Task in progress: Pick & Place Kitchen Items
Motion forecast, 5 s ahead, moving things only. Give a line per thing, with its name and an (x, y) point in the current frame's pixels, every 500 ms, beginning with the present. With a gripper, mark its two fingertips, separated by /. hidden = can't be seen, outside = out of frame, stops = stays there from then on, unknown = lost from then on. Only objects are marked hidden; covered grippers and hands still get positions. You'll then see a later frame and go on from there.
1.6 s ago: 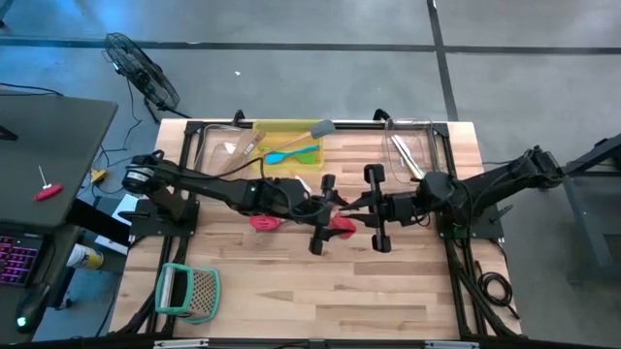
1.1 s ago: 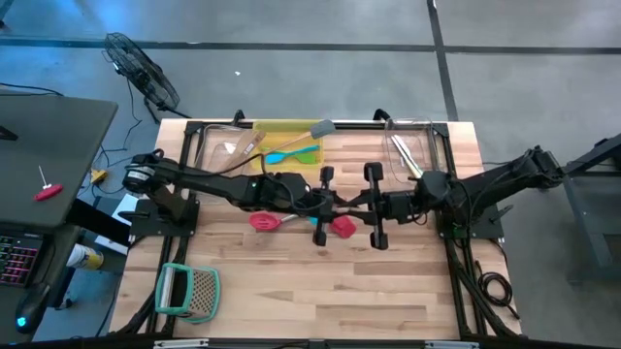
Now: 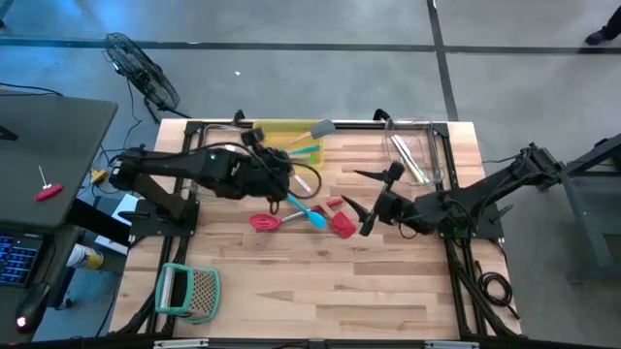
robot's left gripper: (284, 153)/(284, 154) (233, 124)/(234, 125) (226, 131)/(227, 132) (224, 142)/(225, 143) (220, 155)/(222, 156) (218, 151)/(226, 156) (220, 150)/(229, 156) (247, 155)/(254, 162) (266, 165)/(271, 174) stops
robot's right gripper: (342, 196)/(353, 173) (337, 201)/(345, 178) (338, 203)/(346, 180) (338, 203)/(346, 180) (336, 202)/(342, 179) (335, 201)/(342, 178) (336, 201)/(342, 179) (340, 208)/(345, 188) (332, 215)/(338, 196) (330, 221)/(335, 203) (328, 219)/(335, 202)

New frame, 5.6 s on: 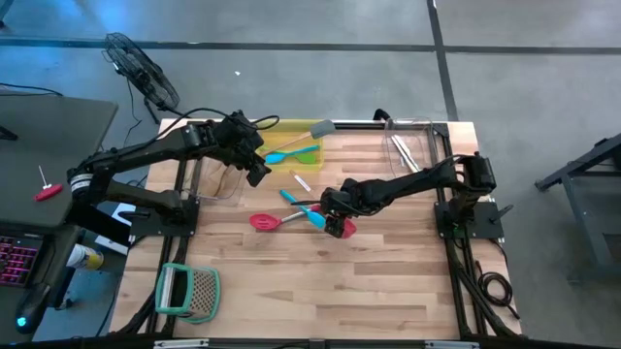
red spatula with wooden handle: (326, 207) (326, 206) (326, 205) (322, 204) (321, 201) (323, 200) (326, 198) (325, 194) (318, 188) (307, 185) (301, 187)
robot's left gripper: (266, 162)/(271, 170) (266, 161)/(272, 170) (266, 162)/(272, 170) (266, 162)/(272, 170) (266, 162)/(271, 170) (267, 164)/(270, 174) (275, 171)/(276, 183) (303, 185)/(299, 199) (311, 180)/(307, 196) stops
robot's right gripper: (329, 219)/(336, 202) (329, 220)/(336, 204) (331, 220)/(337, 206) (332, 214)/(333, 213) (332, 211)/(333, 209) (336, 209)/(336, 208) (344, 219)/(344, 217) (352, 202)/(353, 200) (336, 199)/(337, 198) (324, 196)/(324, 195) (320, 198)/(320, 196)

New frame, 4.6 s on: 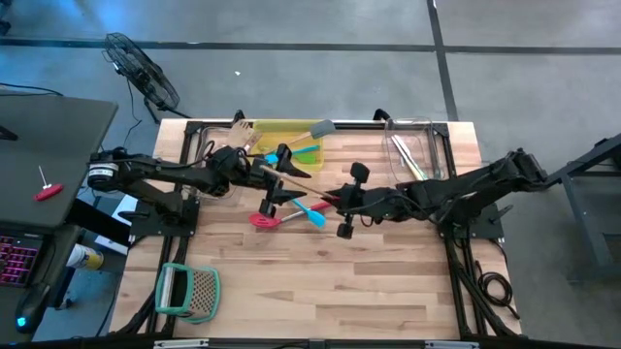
red spatula with wooden handle: (305, 185) (300, 187) (301, 184) (303, 181) (303, 171) (280, 147) (274, 136) (274, 135) (277, 136) (282, 141) (287, 148)
robot's left gripper: (310, 178)/(306, 194) (311, 175)/(307, 191) (311, 180)/(310, 187) (311, 184)/(311, 185) (310, 176)/(310, 177) (296, 145)/(296, 146) (287, 134)/(287, 134) (280, 133)/(280, 133) (282, 131)/(283, 132) (288, 137)/(288, 137) (288, 145)/(289, 146)
robot's right gripper: (322, 196)/(322, 195) (320, 198)/(320, 196) (320, 198)/(320, 196) (320, 198)/(322, 192) (325, 203)/(331, 186) (338, 194)/(346, 180) (338, 198)/(346, 184) (338, 196)/(345, 182) (334, 192)/(341, 178) stops

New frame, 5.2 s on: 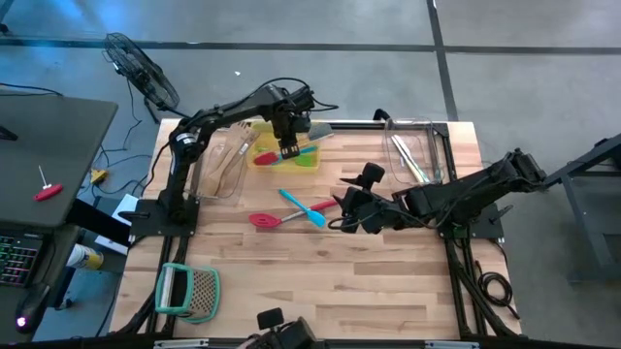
robot's left gripper: (289, 144)/(290, 147) (285, 144)/(287, 147) (278, 161)/(279, 164) (276, 187)/(276, 191) (280, 192)/(280, 206) (299, 206)/(293, 220) (301, 203)/(295, 216) (305, 194)/(299, 206) (304, 197)/(297, 209) (301, 199)/(295, 211) (300, 205)/(299, 206)
robot's right gripper: (334, 194)/(340, 180) (336, 195)/(343, 181) (338, 195)/(345, 181) (338, 195)/(345, 181) (338, 200)/(345, 186) (347, 209)/(353, 194) (356, 223)/(360, 208) stops

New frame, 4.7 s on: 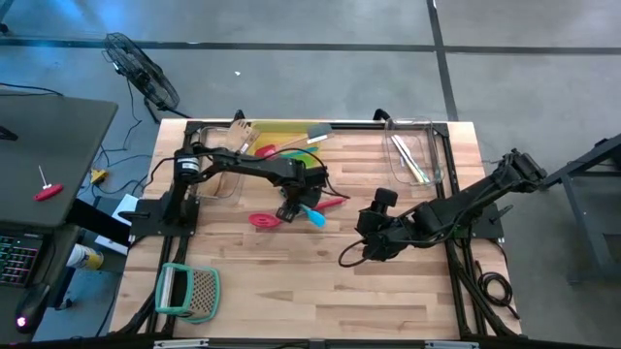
blue silicone spoon: (305, 209) (303, 202) (302, 191) (302, 168) (303, 144) (302, 141) (300, 151) (299, 161) stops
robot's left gripper: (301, 201)/(296, 211) (299, 202)/(298, 203) (297, 195)/(297, 196) (290, 172)/(290, 173) (295, 142)/(295, 142) (301, 146)/(301, 146) (294, 156)/(294, 157) (288, 151)/(289, 157) (292, 156)/(294, 172) (278, 188)/(279, 206) (272, 204)/(275, 224)
robot's right gripper: (356, 227)/(359, 212) (355, 227)/(359, 212) (355, 227)/(359, 212) (356, 227)/(360, 213) (358, 229)/(361, 214) (359, 230)/(362, 215) (358, 230)/(361, 216) (355, 232)/(358, 218) (354, 235)/(357, 220) (354, 239)/(356, 224) (351, 240)/(352, 225)

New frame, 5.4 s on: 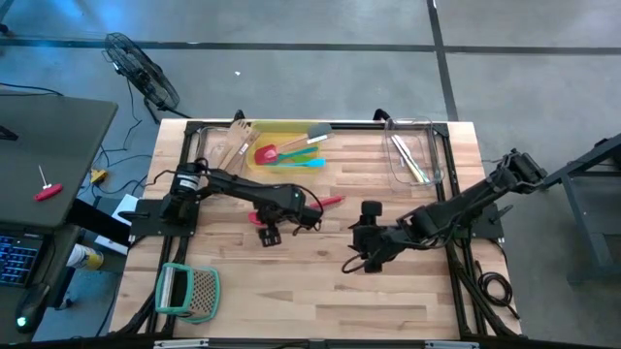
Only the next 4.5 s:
red slotted spoon: (293, 211) (293, 211) (293, 211) (291, 205) (290, 198) (305, 198) (285, 148) (237, 126) (220, 135) (221, 143)
robot's left gripper: (256, 209)/(259, 228) (253, 213)/(258, 231) (255, 210)/(259, 228) (257, 216)/(259, 225) (255, 223)/(255, 224) (267, 220)/(267, 222) (272, 182)/(273, 183) (220, 160)/(222, 161) (202, 180)/(203, 181) (210, 183)/(211, 184)
robot's right gripper: (348, 244)/(348, 229) (350, 249)/(349, 234) (350, 250)/(349, 235) (349, 250)/(348, 235) (349, 250)/(348, 235) (348, 255)/(346, 239) (351, 264)/(348, 248) stops

